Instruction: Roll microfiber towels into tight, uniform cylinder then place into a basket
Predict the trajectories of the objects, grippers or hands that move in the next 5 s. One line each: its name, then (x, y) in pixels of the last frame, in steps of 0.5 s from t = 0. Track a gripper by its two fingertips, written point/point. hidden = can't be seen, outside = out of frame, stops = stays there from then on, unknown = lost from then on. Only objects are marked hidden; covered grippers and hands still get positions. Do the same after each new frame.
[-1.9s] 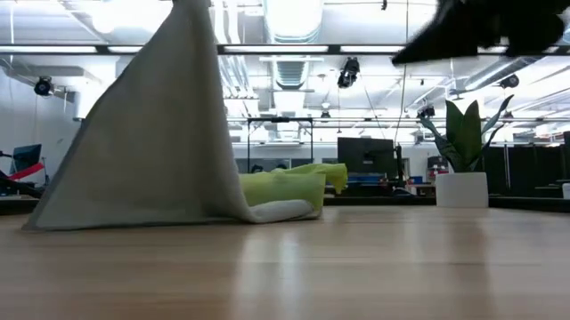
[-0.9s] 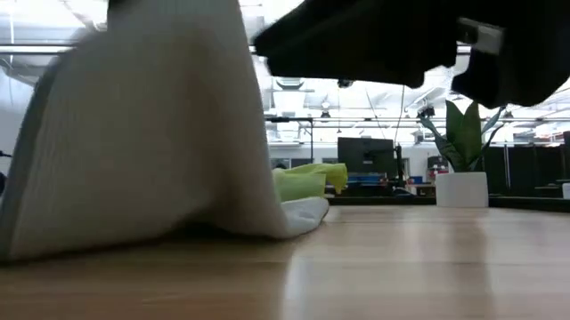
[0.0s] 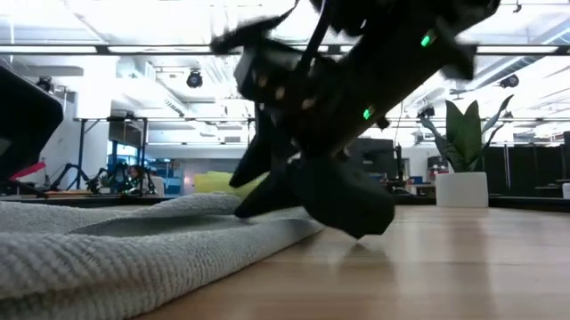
gray microfiber towel: (125, 244) (125, 244) (125, 243) (115, 231) (143, 168) (183, 113) (210, 102) (234, 102) (232, 100) (239, 143) (243, 143)
robot's right gripper: (242, 210)/(236, 184) (245, 220)/(238, 194) (227, 213)/(224, 190) (227, 205)/(227, 204) (289, 87)/(289, 87) outside outside (364, 39)/(364, 39) outside (485, 90)/(485, 90) (534, 101)/(533, 101)

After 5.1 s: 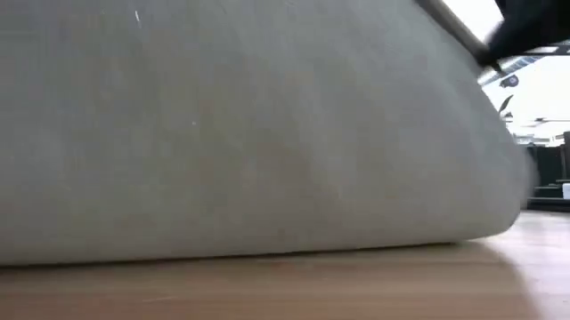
gray microfiber towel: (240, 133) (258, 169) (223, 200) (220, 222) (208, 214) (203, 219) (195, 221) (191, 229) (184, 241) (186, 244) (190, 244)
robot's left gripper: outside outside outside outside outside outside outside outside outside outside (46, 188)/(13, 186)
robot's right gripper: (483, 67)/(483, 67) outside (402, 133)/(402, 133) (377, 165)/(377, 164) (369, 158)/(369, 158) (364, 162)/(364, 162) (362, 171)/(362, 171) (351, 177)/(351, 177) (360, 194)/(358, 190) (356, 195)/(353, 181) (371, 213)/(363, 203)

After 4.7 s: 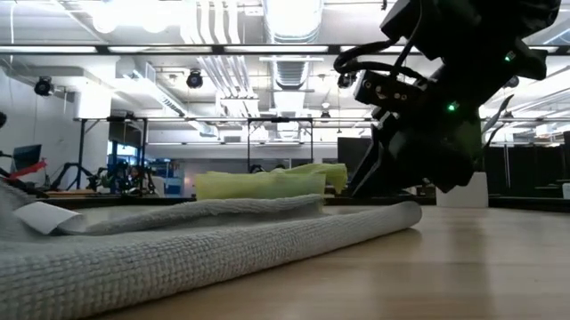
gray microfiber towel: (187, 244) (193, 244) (196, 244) (196, 244) (196, 244) (196, 244) (202, 241) (212, 237) (224, 237) (246, 238) (267, 238)
robot's left gripper: (22, 192)/outside (46, 184)/(12, 180) (35, 187)/outside (79, 102)/outside (47, 221)/outside (118, 224)/outside (160, 218)/(86, 296) (177, 215)/(128, 281) (148, 246)/(137, 260) (87, 285)/(81, 290) (77, 263)/(70, 268)
robot's right gripper: (357, 197)/(355, 184) (375, 215)/(367, 206) (398, 192)/(389, 182) (475, 202)/(445, 180) (460, 218)/(435, 193) (458, 224)/(440, 207) (445, 222)/(430, 206) (443, 226)/(431, 214) (447, 227)/(447, 227) (429, 204)/(429, 204) (464, 217)/(464, 217)

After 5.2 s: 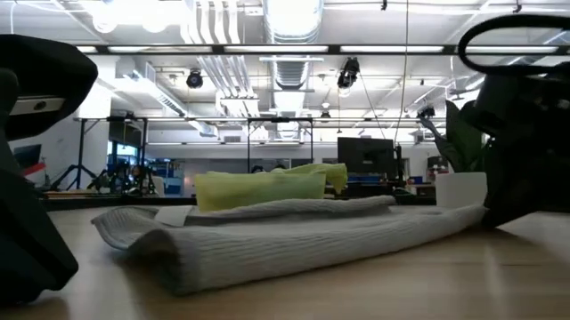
gray microfiber towel: (276, 238) (274, 239) (272, 240) (272, 240) (272, 240) (273, 240) (276, 242) (279, 243) (284, 236) (292, 218) (296, 210)
robot's left gripper: (92, 253)/(87, 257) (80, 251)/(79, 252) outside (36, 126)/outside (108, 197)/(25, 276) (117, 236)/(53, 305) (144, 236)/(86, 305) (143, 241)/(79, 317) (57, 256)/(53, 259) (39, 254)/(39, 254) (63, 171)/(63, 171)
robot's right gripper: (496, 228)/(496, 228) (534, 224)/(533, 224) (541, 222)/(541, 221) (539, 224)/(539, 224) (538, 226)/(538, 226) (538, 226)/(537, 226) (537, 226)/(537, 226) (553, 233)/(552, 233) outside outside outside

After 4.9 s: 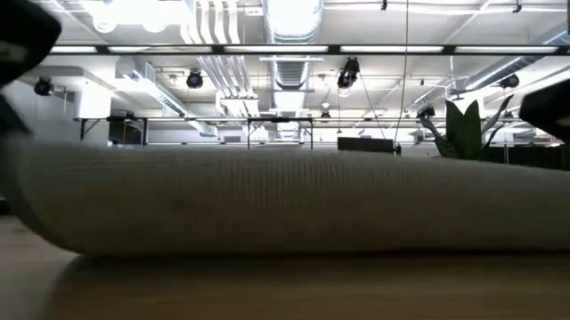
gray microfiber towel: (298, 203) (287, 241) (285, 249) (288, 248) (293, 244) (294, 243) (292, 243) (289, 243) stops
robot's left gripper: (65, 146)/(65, 146) (65, 229)/(65, 229) outside outside (122, 251)/(122, 251) (143, 197)/(143, 197) outside (105, 179)/(36, 240) (84, 202)/(10, 265) (102, 196)/(43, 250) (56, 236)/(30, 257)

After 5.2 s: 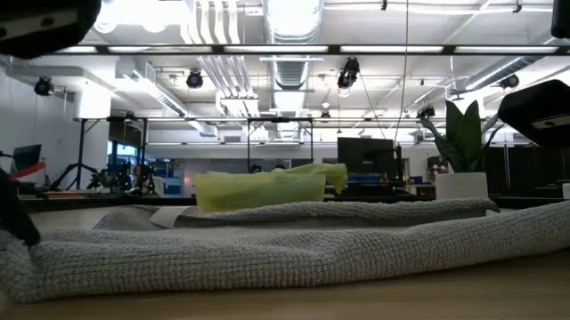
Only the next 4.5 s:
gray microfiber towel: (285, 246) (301, 232) (298, 227) (314, 222) (322, 224) (324, 229) stops
robot's left gripper: (44, 246)/(40, 249) (64, 208)/(63, 208) (98, 113)/(98, 113) (102, 182)/(102, 182) (104, 211)/(104, 211) (102, 226)/(102, 226) (88, 234)/(88, 234) stops
robot's right gripper: outside outside outside outside outside outside outside outside outside/(557, 121) (505, 174)/(493, 171)

